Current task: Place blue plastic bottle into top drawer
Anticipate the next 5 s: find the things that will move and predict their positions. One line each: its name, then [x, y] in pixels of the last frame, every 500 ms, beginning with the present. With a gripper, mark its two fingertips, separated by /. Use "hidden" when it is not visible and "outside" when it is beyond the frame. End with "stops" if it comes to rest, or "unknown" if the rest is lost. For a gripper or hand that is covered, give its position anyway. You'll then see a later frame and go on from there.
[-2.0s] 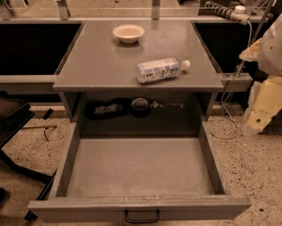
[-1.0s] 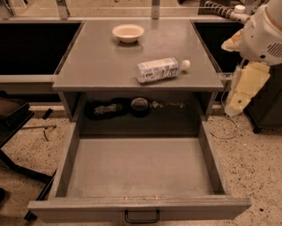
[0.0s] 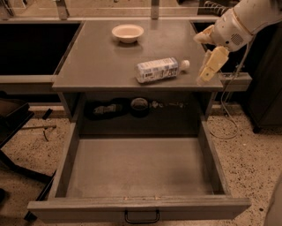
clear plastic bottle with white cap: [161, 70] [161, 70] [161, 70] [161, 70] [161, 70] [161, 70] [161, 69] [167, 61] [171, 62] [173, 68] [175, 73]
robot gripper: [193, 38]/[200, 83] [191, 39]/[197, 84] [178, 40]/[185, 83] [167, 42]/[175, 83] [162, 46]/[170, 85] [160, 50]/[167, 84] [157, 56]/[160, 79] [165, 51]/[166, 72] [170, 53]/[169, 74] [173, 58]/[170, 81] [175, 63]/[172, 89]

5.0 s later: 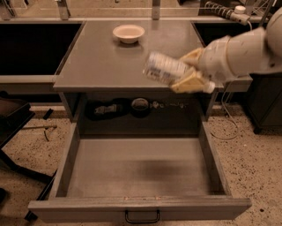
clear plastic bottle with white cap: [175, 73] [170, 89] [169, 91] [167, 119] [163, 134] [157, 143] [151, 151] [145, 154] [139, 157] [135, 158] [136, 157]
robot gripper: [175, 63]/[172, 89] [169, 79]/[165, 102] [169, 81]/[165, 104] [166, 110]/[163, 131] [162, 125]/[159, 146] [156, 133]/[153, 154] [150, 141]/[147, 163] [144, 144]/[141, 165] [139, 146]/[135, 167] [135, 148]/[132, 168] [136, 145]/[132, 167]

